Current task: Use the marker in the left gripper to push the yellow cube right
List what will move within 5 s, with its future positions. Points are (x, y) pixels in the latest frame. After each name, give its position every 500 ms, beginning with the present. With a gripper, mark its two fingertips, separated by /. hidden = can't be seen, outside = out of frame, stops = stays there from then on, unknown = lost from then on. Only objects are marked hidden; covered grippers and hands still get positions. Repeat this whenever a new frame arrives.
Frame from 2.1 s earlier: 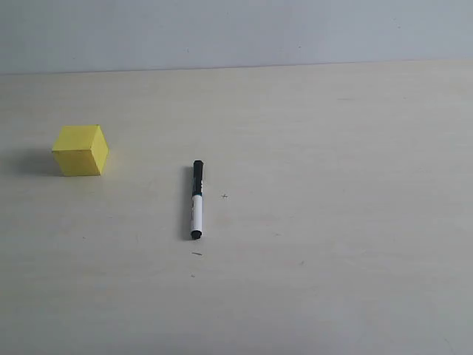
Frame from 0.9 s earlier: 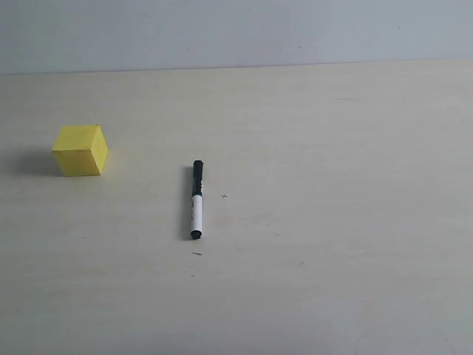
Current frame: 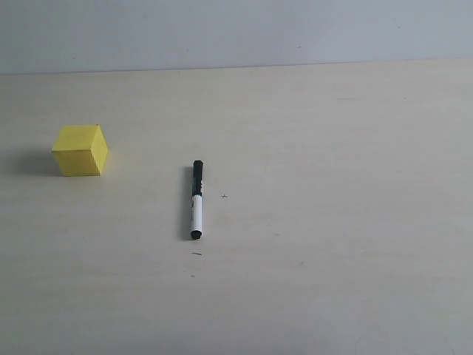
black and white marker: (197, 200) (197, 200) (197, 200) (197, 200) (197, 200) (197, 200) (197, 200) (197, 200) (197, 200) (191, 179) (173, 127)
robot's left gripper: outside (16, 65)/(18, 64) (126, 142)/(127, 142) (172, 188)/(173, 188) (173, 197)/(210, 201) (184, 188)/(220, 190) (181, 202)/(216, 206) (184, 201)/(219, 205) (186, 207)/(216, 211) (188, 214)/(201, 216) (162, 145)/(176, 152)

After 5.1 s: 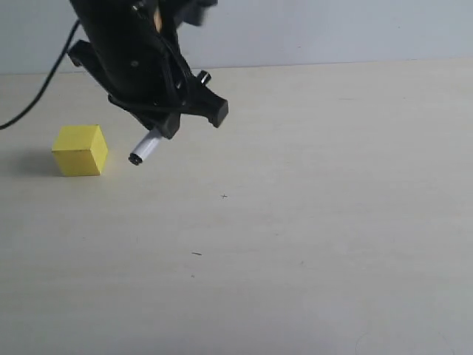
black and white marker: (170, 117) hidden hidden hidden (1, 143) (1, 149) (0, 155) (13, 154) (33, 147) (54, 140) (78, 142)
yellow cube: (81, 150) (81, 150) (81, 150) (81, 150) (81, 150) (81, 150) (81, 150) (90, 150) (107, 150) (123, 150) (146, 151)
robot's left gripper: (156, 126)/(171, 134) outside outside outside outside outside outside outside (20, 138)/(17, 150) (33, 136)/(30, 147) (76, 129)/(72, 140)

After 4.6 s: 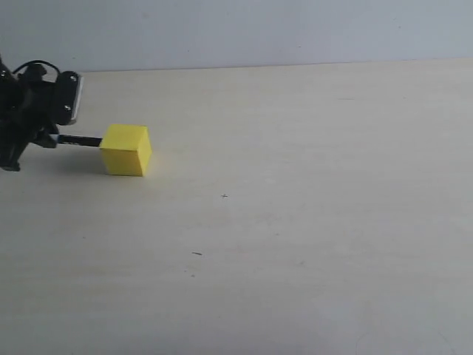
black and white marker: (58, 139) (83, 142) (108, 146) (96, 148) (100, 152) (130, 157) (104, 151) (101, 148) (163, 150) (191, 148) (194, 144)
yellow cube: (126, 150) (151, 151) (176, 151) (186, 152) (202, 150) (226, 148) (226, 148) (226, 148) (252, 150) (266, 151) (275, 150)
robot's left gripper: (55, 136)/(52, 147) (65, 129)/(62, 141) (87, 147)/(83, 158) (80, 141)/(77, 153) (106, 156)/(103, 167) (102, 153)/(100, 164) (91, 150)/(89, 161) (95, 146)/(94, 157) (146, 142)/(144, 154) (158, 147)/(155, 158) (205, 149)/(203, 161)

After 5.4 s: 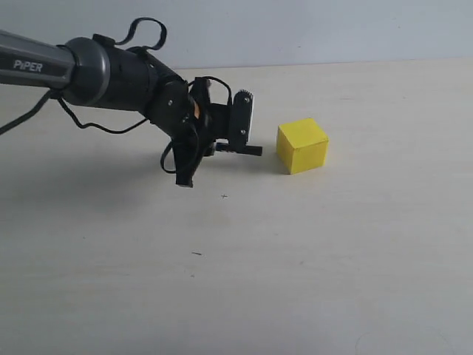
black and white marker: (218, 147) (228, 138) (208, 125) (246, 140) (261, 150) (242, 153) (223, 157) (209, 171) (212, 186) (228, 182) (224, 192)
yellow cube: (302, 145) (302, 145) (321, 141) (329, 141) (333, 141) stops
robot's left gripper: (214, 145)/(212, 157) (221, 138)/(221, 150) (201, 122)/(201, 134) (216, 127)/(216, 139) (247, 143)/(246, 155) (218, 130)/(227, 138) (212, 167)/(224, 172) (202, 176)/(216, 178) (219, 181)/(234, 182) (231, 195)/(245, 193) (221, 203)/(234, 201)

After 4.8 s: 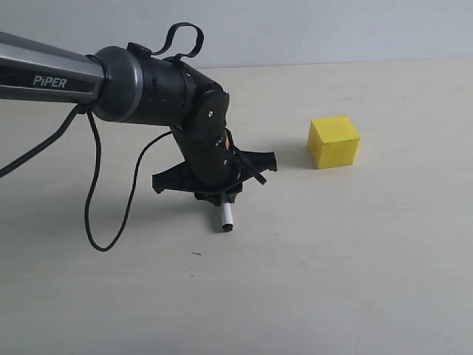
robot's left gripper: (222, 204)/(235, 202) (221, 203)/(234, 201) (218, 202)/(238, 199) (217, 203)/(239, 199) (203, 173)/(227, 173) (183, 94)/(183, 94) (9, 36)/(10, 36) outside stops

